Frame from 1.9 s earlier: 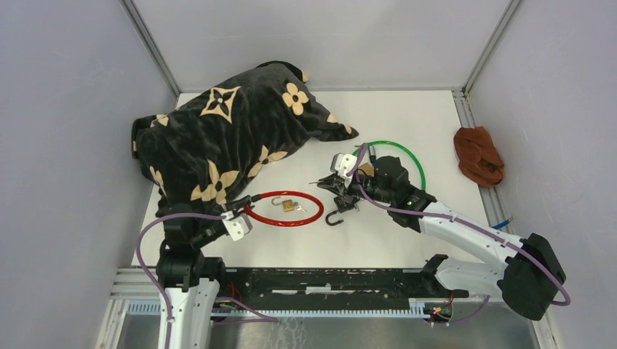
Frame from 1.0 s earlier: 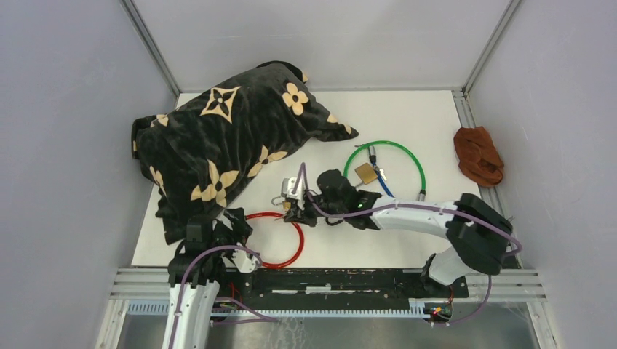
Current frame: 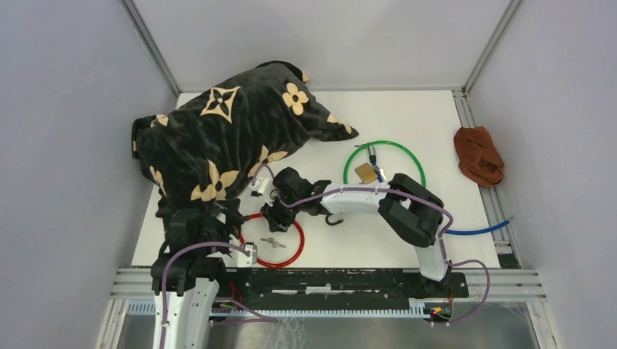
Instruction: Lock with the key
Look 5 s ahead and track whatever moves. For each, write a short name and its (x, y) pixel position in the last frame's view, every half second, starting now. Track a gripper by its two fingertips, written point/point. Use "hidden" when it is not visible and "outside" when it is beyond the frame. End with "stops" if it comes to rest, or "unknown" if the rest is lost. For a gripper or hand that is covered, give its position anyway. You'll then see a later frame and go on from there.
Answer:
small brass padlock: hidden hidden (285, 204) (285, 204) (297, 204) (301, 207) (300, 209) (302, 208) (307, 205) (310, 202) (311, 202)
small padlock keys: hidden (299, 208) (299, 208) (299, 208) hidden hidden hidden hidden (321, 203) hidden hidden
robot's left gripper: (239, 201)/(238, 227) (232, 168)/(255, 189) (236, 169)/(259, 189) (236, 167)/(259, 188) (244, 179)/(258, 197) (285, 194)/(284, 220) (293, 201)/(292, 209) (292, 204)/(292, 204) (301, 205)/(301, 205) (303, 206)/(303, 206) (303, 202)/(305, 209)
robot's right gripper: (272, 227)/(276, 217) (283, 203)/(291, 182) (289, 208)/(284, 189) (289, 208)/(287, 199) (303, 205)/(302, 201) (307, 212)/(307, 204) (304, 216)/(303, 207) (304, 223)/(303, 198) (313, 217)/(315, 190) (310, 208)/(309, 197) (310, 205)/(310, 203)

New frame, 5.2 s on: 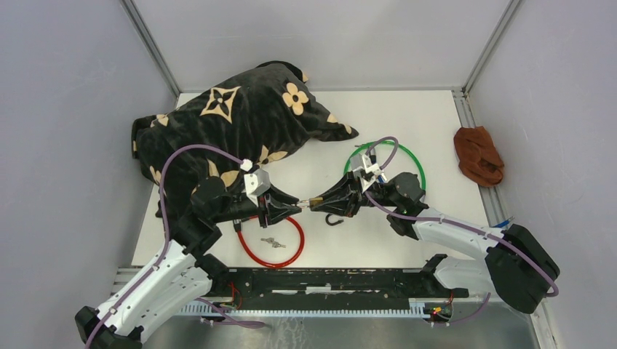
small brass padlock: (312, 201) (313, 200) (313, 198) (313, 195) (312, 191) (312, 186) (312, 180) (313, 181) (313, 187) (314, 194) (314, 197)
robot's left gripper: (299, 200)/(301, 208) (301, 202)/(301, 203) (304, 201)/(304, 201) (305, 197)/(305, 197) (304, 197)/(304, 197) (306, 184)/(306, 184) (308, 180)/(308, 180) (308, 182)/(308, 182) (304, 200)/(304, 200) stops
robot's right gripper: (311, 204)/(311, 202) (312, 204)/(312, 202) (311, 201)/(311, 198) (311, 196)/(311, 193) (311, 195)/(311, 192) (308, 185)/(308, 183) (308, 182)/(308, 179) (310, 184)/(310, 182) (314, 197)/(314, 194) stops

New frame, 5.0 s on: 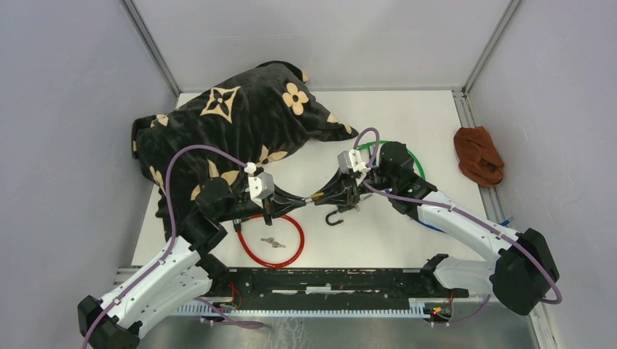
small brass padlock: (314, 197) (313, 195) (311, 194) (308, 200) (308, 204) (308, 205) (305, 204) (302, 203) (307, 214) (310, 224) (308, 226)
small padlock keys: hidden hidden hidden (322, 201) (321, 203) (321, 203) (321, 203) hidden (327, 210) (321, 218) (316, 224)
robot's left gripper: (306, 202)/(306, 202) (309, 200)/(309, 200) (309, 196)/(309, 196) (304, 201)/(304, 201) (303, 206)/(303, 206) (303, 206)/(303, 206) (301, 207)/(301, 207) (294, 199)/(294, 199) (303, 213)/(303, 213) (309, 223)/(307, 226) (305, 216)/(293, 230)
robot's right gripper: (314, 199)/(313, 197) (312, 198)/(311, 195) (308, 195)/(308, 193) (320, 201)/(320, 178) (323, 201)/(322, 187) (320, 205)/(319, 197) (327, 198)/(327, 198) (337, 193)/(337, 193) (331, 208)/(331, 208) (323, 215)/(323, 215) (318, 223)/(318, 223)

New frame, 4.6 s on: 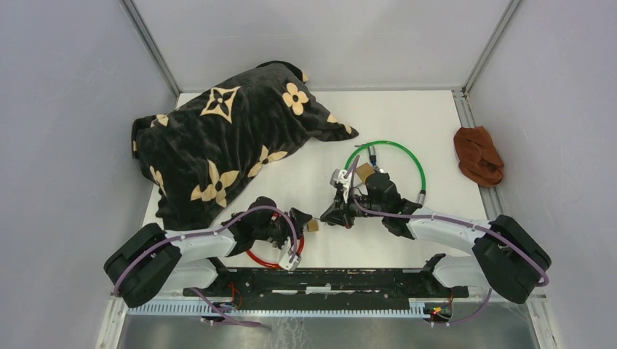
small padlock keys: (320, 220) (314, 226) (314, 229) (313, 233) stops
robot's left gripper: (312, 218)/(304, 229) (300, 217)/(288, 234) (281, 185)/(295, 212) (250, 173)/(273, 180) (242, 175)/(263, 177) (241, 175)/(261, 176) (240, 174)/(261, 176) (240, 174)/(260, 176) (240, 174)/(260, 176) (241, 175)/(262, 177) (292, 198)/(303, 208)
robot's right gripper: (321, 218)/(321, 218) (314, 221)/(314, 221) (306, 232)/(306, 232) (313, 225)/(320, 214) (341, 197)/(359, 182) (336, 200)/(351, 186) (328, 209)/(344, 191) (327, 218)/(334, 197) (326, 220)/(330, 200) (326, 214)/(329, 201) (330, 203)/(338, 192)

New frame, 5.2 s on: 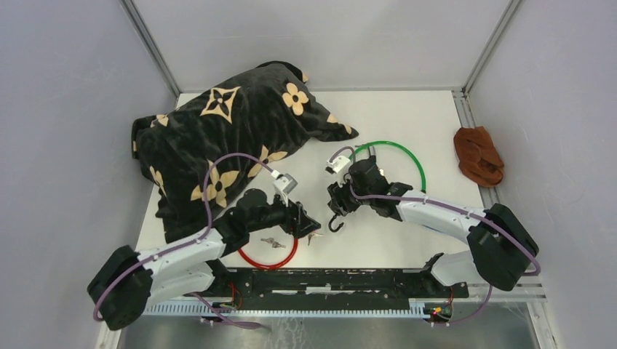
black padlock: (338, 211) (334, 206) (334, 211) (333, 221) (329, 224) (328, 225) (328, 226) (327, 223) (325, 219) (325, 215) (324, 210)
robot's left gripper: (307, 211)/(320, 223) (321, 217)/(331, 225) (323, 221)/(323, 221) (319, 228)/(319, 228) (314, 230)/(314, 230) (314, 232)/(314, 232) (314, 231)/(314, 231) (312, 219)/(313, 226) (309, 214)/(311, 222) (311, 217)/(311, 217) (314, 212)/(314, 212)
robot's right gripper: (332, 205)/(341, 196) (328, 202)/(337, 194) (326, 208)/(342, 190) (333, 233)/(334, 202) (329, 239)/(325, 214) (323, 230)/(322, 221) (324, 231)/(323, 220) (326, 230)/(326, 221) (325, 223)/(324, 214) (323, 219)/(322, 210) (320, 214)/(320, 205)

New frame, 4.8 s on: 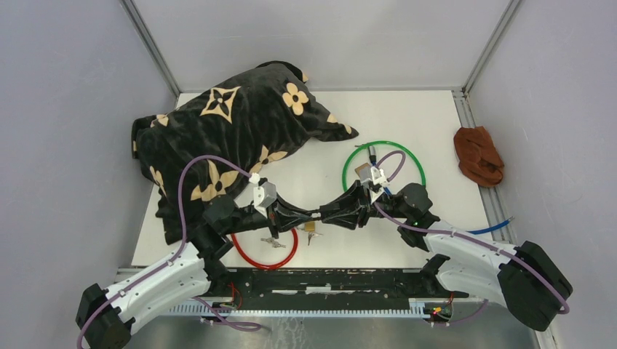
black padlock: (325, 213) (323, 205) (324, 204) (323, 200) (320, 191) (316, 181) (315, 180) (313, 178) stops
robot's left gripper: (314, 216)/(314, 216) (312, 208)/(312, 208) (312, 206)/(312, 206) (313, 200)/(313, 200) (308, 187)/(308, 187) (307, 181)/(307, 181) (305, 181)/(305, 181) (306, 182)/(306, 182) (305, 182)/(305, 182) (304, 189)/(304, 189) (299, 185)/(299, 185)
robot's right gripper: (321, 218)/(321, 209) (317, 212)/(317, 203) (314, 217)/(314, 209) (316, 203)/(317, 194) (309, 191)/(311, 182) (306, 185)/(308, 177) (304, 186)/(306, 178) (305, 185)/(305, 175) (304, 182)/(304, 171) (304, 189)/(304, 178) (299, 185)/(300, 174)

